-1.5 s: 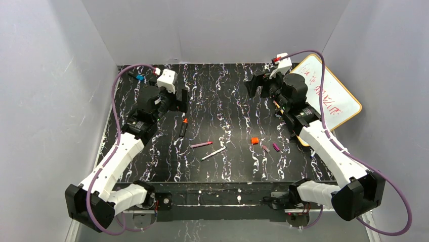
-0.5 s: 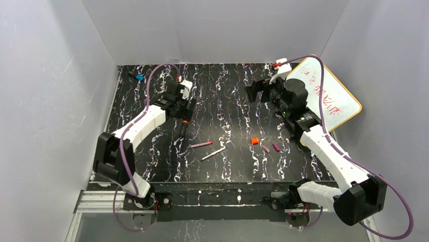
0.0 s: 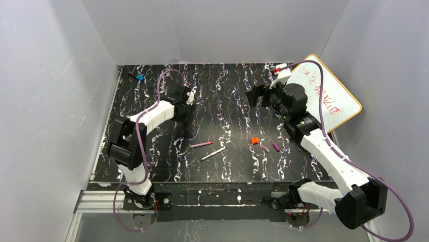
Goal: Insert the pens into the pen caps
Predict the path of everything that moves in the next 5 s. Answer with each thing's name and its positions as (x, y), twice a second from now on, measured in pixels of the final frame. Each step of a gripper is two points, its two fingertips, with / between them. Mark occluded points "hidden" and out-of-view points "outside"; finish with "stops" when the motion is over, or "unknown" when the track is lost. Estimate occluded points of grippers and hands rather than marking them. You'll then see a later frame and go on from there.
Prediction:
black highlighter with orange tip: (184, 128) (184, 128) (184, 128) (195, 113) (203, 109) stops
robot's left gripper: (180, 121)/(189, 123) (179, 131)/(188, 133) (183, 133)/(185, 134) (194, 114)/(196, 115) (203, 117)/(204, 118) (202, 117)/(204, 118) (202, 116)/(204, 117) (201, 118)/(207, 122) (203, 115)/(205, 117) (204, 116)/(207, 119) (205, 120)/(208, 122)
robot's right gripper: (246, 92)/(264, 87) (247, 92)/(265, 87) (247, 91)/(265, 86) (230, 104)/(241, 103) (204, 104)/(213, 102) (203, 103)/(212, 101) (202, 106)/(207, 105) (201, 106)/(202, 106) (207, 105)/(207, 105) (206, 108)/(206, 107) (203, 107)/(203, 106)

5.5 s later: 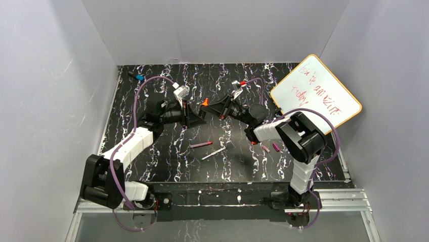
black highlighter with orange tip: (202, 110) (204, 113) (195, 111) (189, 111) (189, 114) (189, 115) (190, 116) (190, 116) (200, 122) (203, 124) (203, 119)
orange cap: (255, 141) (255, 141) (255, 141) (255, 141) (255, 141) (254, 140) (254, 140) (254, 140) (236, 110) (220, 106) (216, 107)
robot's left gripper: (205, 121)/(206, 122) (205, 123)/(205, 123) (194, 119)/(194, 119) (187, 119)/(188, 119) (187, 122)/(187, 122) (187, 122)/(188, 123) (187, 124)/(188, 124) (188, 124)/(189, 125) (198, 130)/(199, 130) (201, 130)/(201, 131) (201, 127)/(202, 127)
robot's right gripper: (202, 108)/(202, 107) (204, 105)/(209, 105) (257, 97)/(261, 110) (256, 108)/(262, 122) (254, 139)/(259, 148) (253, 134)/(257, 142) (253, 138)/(257, 146) (253, 136)/(255, 141) (232, 105)/(236, 109) (215, 102)/(219, 105) (212, 104)/(216, 107)

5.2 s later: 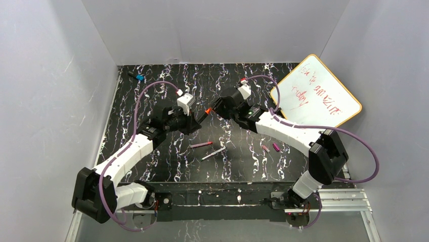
black highlighter with orange tip: (202, 117) (202, 116) (202, 114) (203, 111) (204, 108) (203, 106) (202, 107) (199, 108) (198, 105) (195, 95) (192, 80)
orange cap: (214, 108) (212, 107) (210, 106) (210, 103) (211, 100) (209, 99) (208, 99) (205, 100) (205, 97) (202, 86) (198, 70)
robot's left gripper: (200, 125)/(201, 125) (200, 124)/(201, 124) (201, 123)/(202, 123) (203, 118)/(204, 118) (205, 115)/(205, 115) (203, 113)/(204, 114) (202, 114)/(202, 114) (199, 114)/(199, 115) (197, 111)/(198, 111) (196, 109)/(197, 110) (192, 84)/(193, 85)
robot's right gripper: (211, 105)/(216, 108) (210, 105)/(214, 108) (207, 104)/(211, 108) (207, 99)/(210, 102) (209, 97)/(212, 100) (207, 97)/(211, 100) (205, 97)/(209, 101) (202, 99)/(206, 102) (200, 99)/(204, 102) (198, 102)/(202, 104) (180, 143)/(182, 143)

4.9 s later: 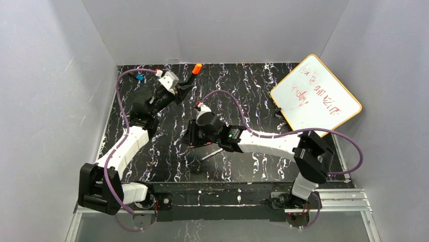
black highlighter with orange tip: (191, 79) (199, 87) (203, 95) (204, 96) (204, 96) (204, 96) (204, 96) (204, 94) (202, 92) (199, 90) (197, 90)
orange cap: (197, 69) (205, 78) (210, 87) (210, 88) (210, 88) (210, 88) (209, 88) (210, 85) (208, 85) (206, 84) (204, 84)
robot's left gripper: (192, 83)/(193, 84) (201, 94)/(201, 95) (205, 103)/(205, 105) (205, 105)/(206, 106) (205, 105)/(206, 106) (205, 104)/(206, 105) (206, 105)/(206, 106) (206, 100)/(206, 101) (204, 99)/(204, 100) (201, 97)/(201, 98) (200, 95)/(200, 96)
robot's right gripper: (180, 142)/(185, 141) (219, 110)/(231, 104) (208, 108)/(213, 93) (206, 93)/(209, 76) (205, 87)/(206, 81) (205, 85)/(205, 82) (204, 86)/(204, 83) (205, 83)/(205, 80) (203, 83)/(203, 80) (200, 83)/(200, 80) (197, 85)/(198, 81)

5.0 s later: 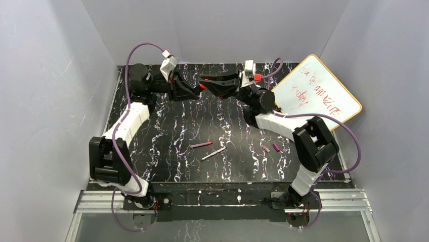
black highlighter with orange tip: (197, 90) (196, 89) (194, 88) (195, 88) (200, 95) (202, 100) (194, 111) (183, 125) (180, 129) stops
orange cap: (204, 84) (203, 83) (202, 82) (202, 82) (210, 89) (212, 93) (201, 104) (189, 118) (185, 120) hidden hidden
pink pen: (201, 144) (201, 144) (201, 144) (201, 144) (201, 144) (201, 144) (201, 144) (201, 144) (201, 144) (202, 143) (205, 131)
robot's left gripper: (200, 95)/(200, 96) (199, 93)/(199, 94) (199, 91)/(198, 92) (199, 89)/(199, 91) (204, 100)/(205, 102) (202, 107)/(203, 108) (190, 120)/(191, 120) (180, 131)/(181, 131) (178, 132)/(185, 135) (195, 143)/(199, 148) (194, 146)/(198, 152)
robot's right gripper: (198, 85)/(198, 81) (197, 85)/(197, 82) (195, 84)/(195, 81) (193, 83)/(194, 80) (195, 115)/(196, 96) (207, 118)/(215, 105) (217, 116)/(229, 108) (219, 116)/(232, 107) (223, 114)/(236, 106) (223, 118)/(236, 110) (224, 120)/(237, 111)

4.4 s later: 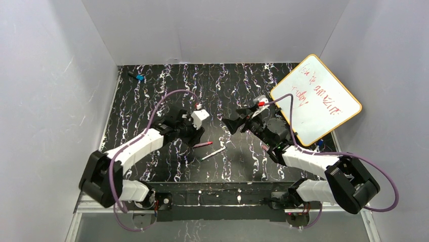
pink pen: (201, 144) (204, 132) (207, 120) (214, 111) (215, 112) (214, 115) (213, 115) (209, 115) (203, 116) (203, 114) (206, 117)
robot's left gripper: (195, 136)/(200, 141) (194, 146)/(198, 151) (199, 147)/(199, 147) (203, 129)/(203, 129) (214, 119)/(214, 119) (214, 120)/(214, 120) (213, 122)/(213, 123) (214, 121)/(215, 123) (211, 124)/(211, 124) (205, 123)/(206, 123) (206, 121)/(207, 122)
robot's right gripper: (223, 118)/(236, 110) (224, 118)/(237, 109) (224, 120)/(238, 111) (226, 123)/(235, 116) (216, 115)/(221, 111) (214, 114)/(217, 110) (211, 110)/(211, 109) (208, 110)/(208, 109) (217, 115)/(223, 108) (244, 106)/(261, 112) (255, 112)/(257, 131)

